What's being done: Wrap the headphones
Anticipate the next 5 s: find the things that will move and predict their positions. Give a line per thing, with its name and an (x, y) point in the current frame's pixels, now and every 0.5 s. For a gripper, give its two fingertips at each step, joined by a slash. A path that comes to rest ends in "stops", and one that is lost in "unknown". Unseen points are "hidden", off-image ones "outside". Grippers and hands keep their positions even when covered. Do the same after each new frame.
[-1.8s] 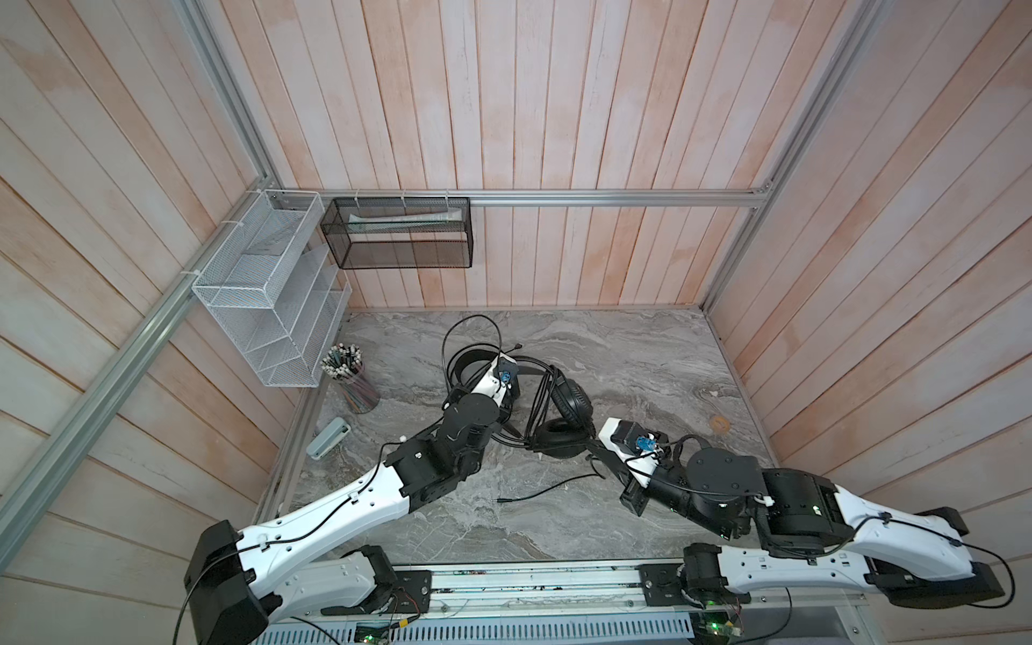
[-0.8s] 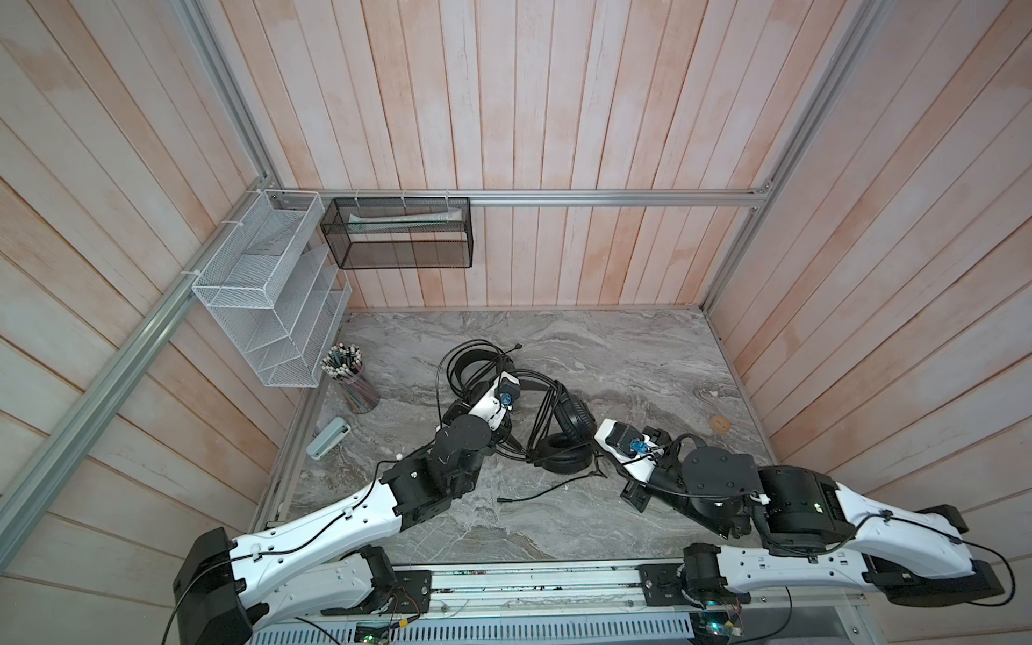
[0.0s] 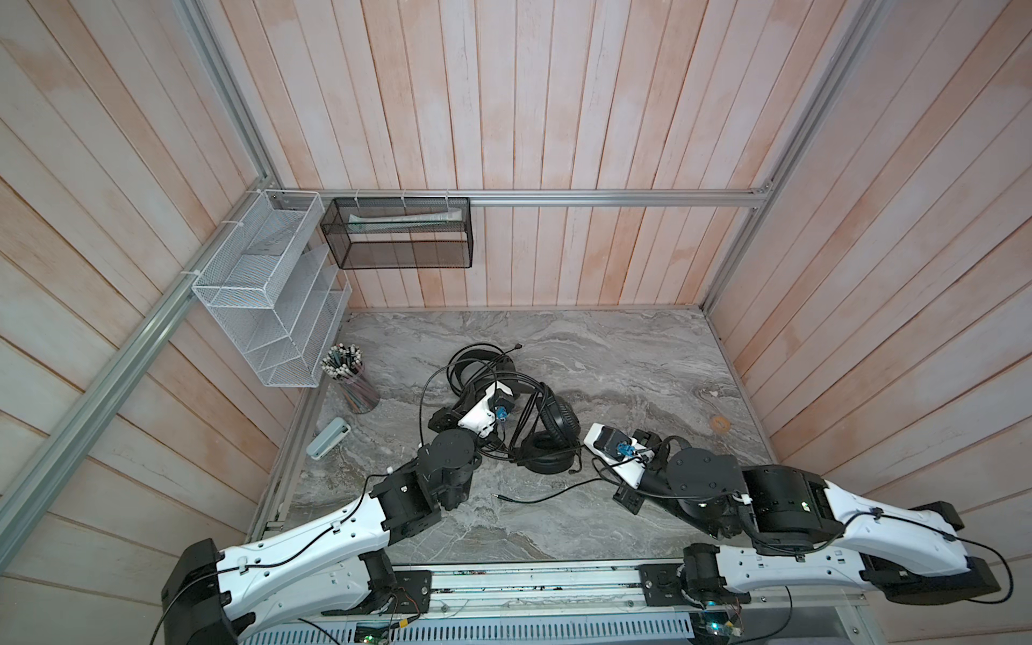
black corded headphones: (532, 427) (537, 442) (543, 457) (544, 461) (540, 460) (538, 460) (540, 461) (541, 468) (543, 476) (550, 486) (555, 497)
left gripper: (489, 414)/(497, 419) (493, 424)/(500, 430) (497, 435)/(503, 441) (496, 438)/(503, 444) stops
right gripper: (579, 450)/(584, 445) (580, 449)/(584, 444) (580, 447)/(585, 442) (586, 454)/(591, 450) (586, 456)/(591, 451) (584, 451)/(589, 447) (586, 449)/(591, 444) (584, 447)/(590, 442) (585, 440)/(592, 433) (597, 408)/(610, 400) (611, 382)/(630, 371)

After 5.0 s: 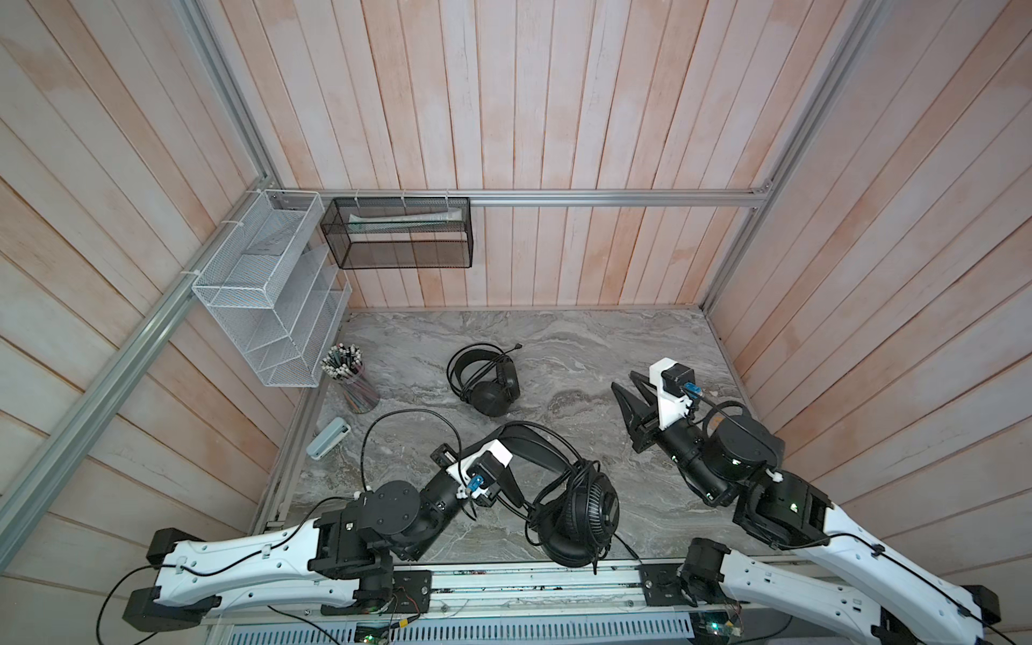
black corded headphones: (555, 497) (552, 498) (554, 497) (555, 480) (557, 470) (560, 466) (565, 468) (565, 455) (551, 410) (542, 380) (542, 380)
left gripper: (492, 443)/(498, 450) (481, 437)/(487, 443) (476, 424)/(481, 432) (476, 416)/(482, 424) (478, 413)/(485, 421) (480, 411)/(487, 419) (486, 411)/(493, 419) (488, 408)/(494, 416) (478, 390)/(485, 396) (480, 376)/(488, 380) (490, 379)/(498, 382)
right gripper: (611, 382)/(630, 371) (607, 421)/(626, 398) (596, 461)/(606, 432) (590, 489)/(595, 459) (588, 495)/(592, 468) (585, 495)/(590, 470) (580, 493)/(585, 471) (572, 494)/(577, 475) (556, 490)/(561, 479) (539, 493)/(545, 487) (537, 492)/(544, 486)

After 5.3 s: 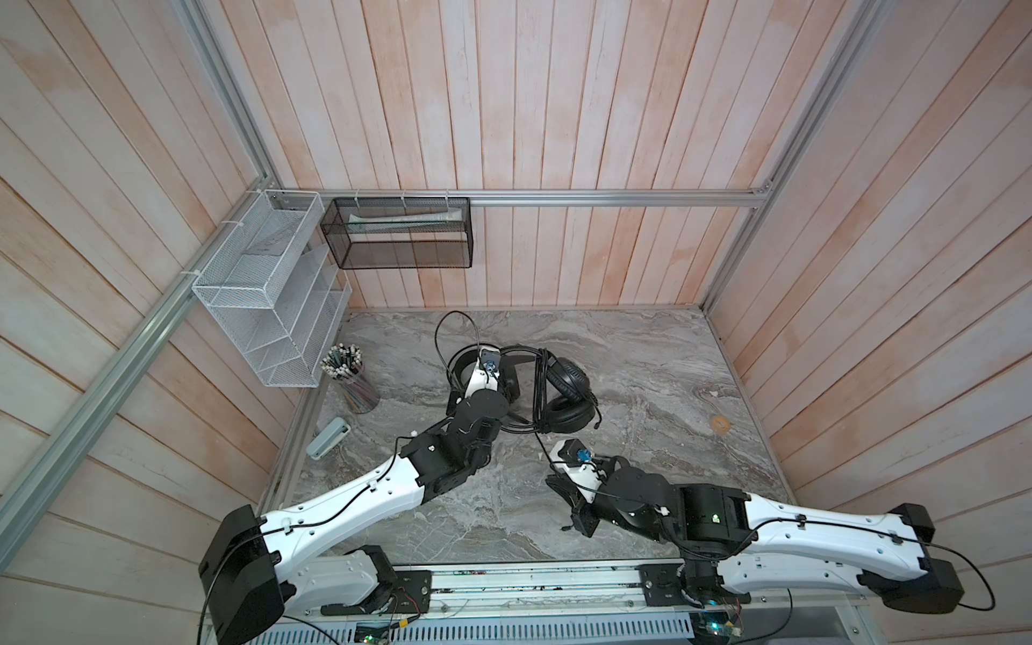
black corded headphones: (545, 392) (554, 409) (561, 423) (561, 425) (561, 427) (562, 429) (563, 432) (563, 441) (563, 454) (573, 469) (574, 476)
left gripper: (495, 390)/(503, 393) (504, 405)/(512, 410) (511, 418)/(519, 423) (511, 419)/(519, 424) (511, 420)/(519, 425) (511, 422)/(519, 427) (511, 424)/(519, 429) (512, 429)/(519, 435) (514, 438)/(520, 444) (523, 450)/(529, 457) (524, 453)/(530, 460)
right gripper: (545, 481)/(552, 474) (553, 472)/(559, 467) (559, 466)/(564, 461) (556, 463)/(561, 457) (553, 461)/(558, 454) (551, 460)/(556, 453) (550, 460)/(555, 454) (558, 458)/(563, 452) (571, 453)/(576, 446) (578, 448)/(583, 442) (581, 445)/(586, 439)

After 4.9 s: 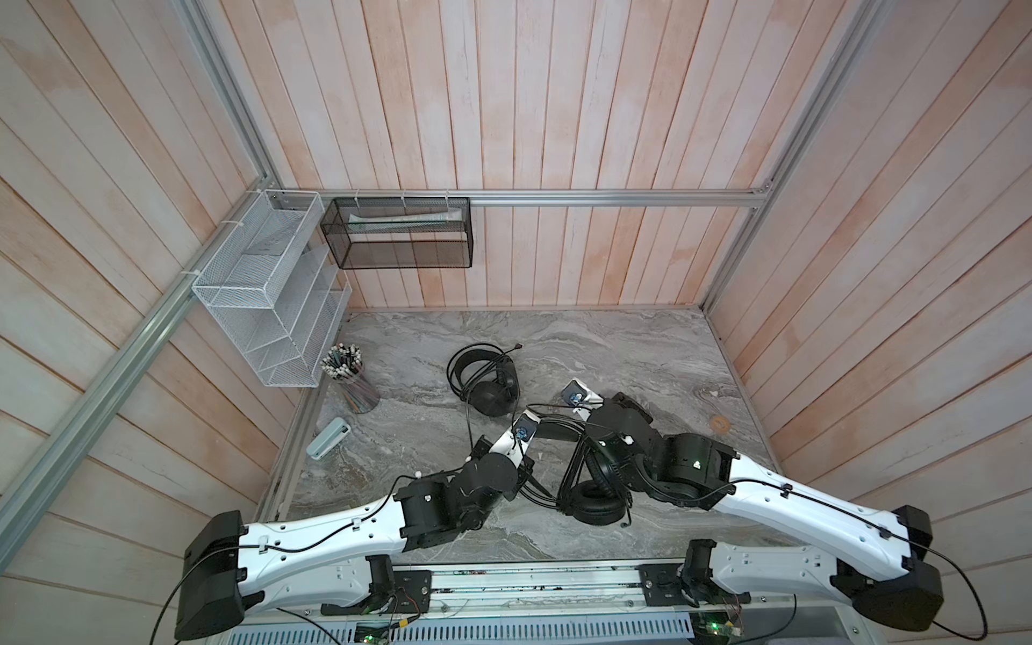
black corded headphones: (574, 472) (572, 489) (570, 489) (568, 484) (564, 485) (563, 482) (556, 473) stops
left gripper: (524, 451)/(531, 458) (522, 461)/(529, 468) (513, 458)/(520, 465) (505, 452)/(512, 458) (499, 446)/(506, 453) (495, 437)/(501, 445) stops
right gripper: (580, 447)/(585, 440) (585, 439)/(590, 432) (587, 433)/(591, 427) (585, 434)/(590, 427) (588, 432)/(593, 426) (595, 432)/(601, 423) (613, 428)/(622, 413) (623, 433)/(654, 408) (601, 435)/(624, 403) (585, 427)/(603, 397) (579, 419)/(593, 392)

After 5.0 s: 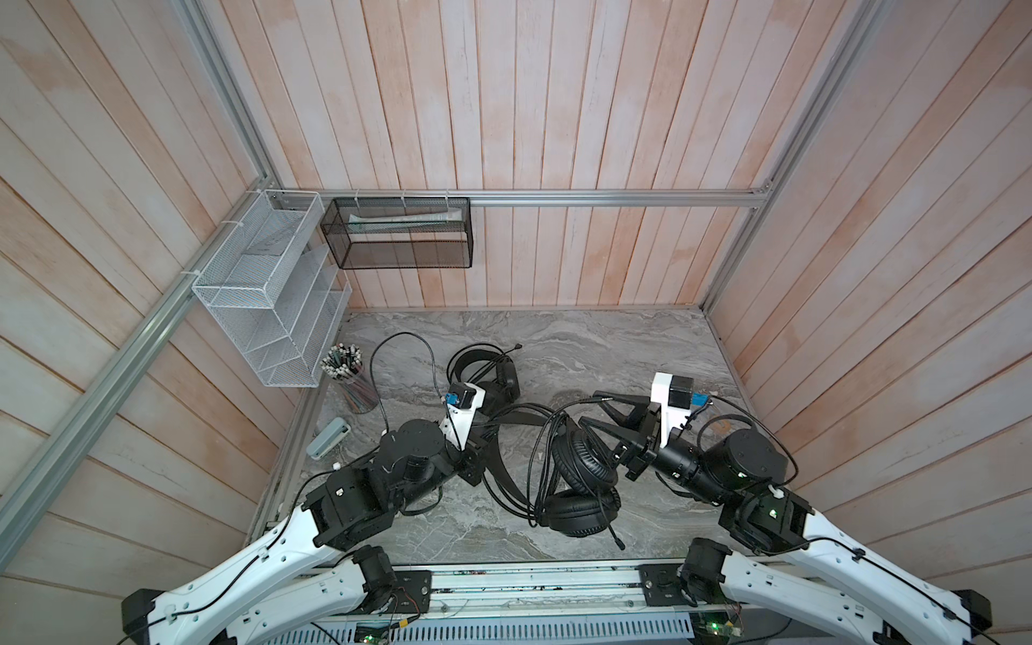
black corded headphones: (553, 472) (553, 473) (551, 475) (550, 480) (553, 476) (550, 471) (545, 471) (537, 471) (532, 469) (532, 467) (541, 462)
right gripper: (579, 419)/(593, 392) (573, 408)/(584, 388) (564, 403)/(577, 383) (552, 403)/(565, 381) (561, 411)/(576, 381) (553, 426)/(564, 398) (498, 461)/(506, 439) (489, 460)/(498, 442) (487, 457)/(494, 444) (488, 450)/(494, 442) (499, 426)/(504, 418)

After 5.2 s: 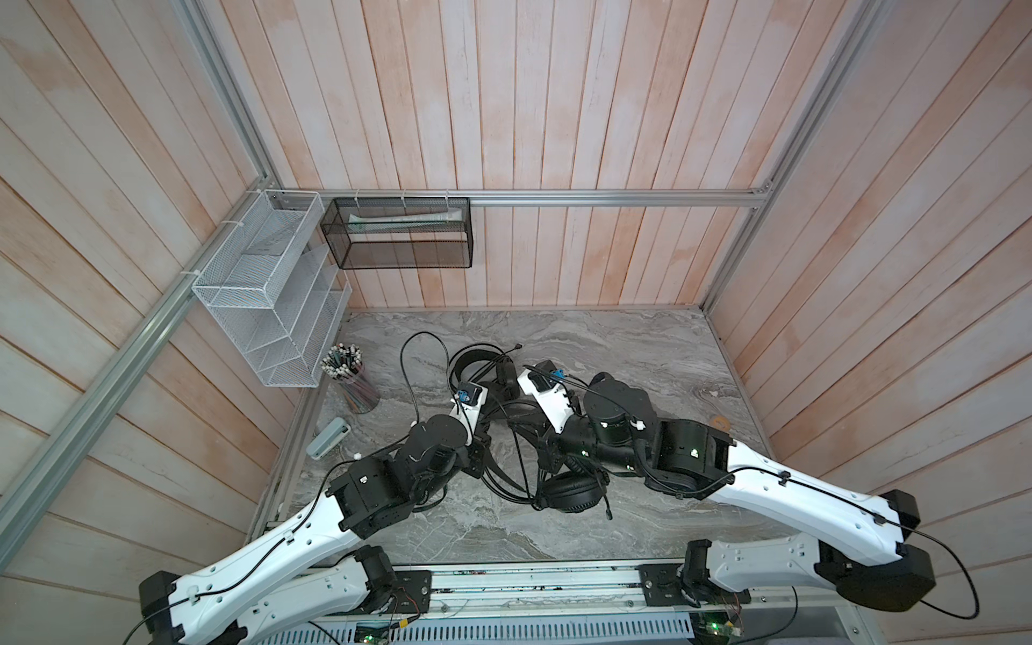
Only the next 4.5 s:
black corded headphones: (545, 460) (552, 457) (558, 454) (558, 461) (556, 470) (557, 470) (567, 436) (577, 401) (579, 382) (581, 383)
left gripper: (484, 442)/(490, 450) (491, 441)/(498, 449) (498, 440)/(505, 448) (501, 445)/(507, 453) (503, 451)/(509, 459) (507, 450)/(512, 458) (520, 418)/(524, 426) (532, 385)/(535, 393) (538, 369)/(540, 377) (544, 369)/(545, 378)
right gripper: (503, 416)/(508, 408) (531, 415)/(535, 406) (559, 415)/(562, 405) (571, 415)/(573, 402) (580, 417)/(579, 398) (591, 418)/(588, 394) (609, 418)/(607, 391) (627, 418)/(626, 387) (637, 424)/(639, 390) (637, 430)/(639, 396)

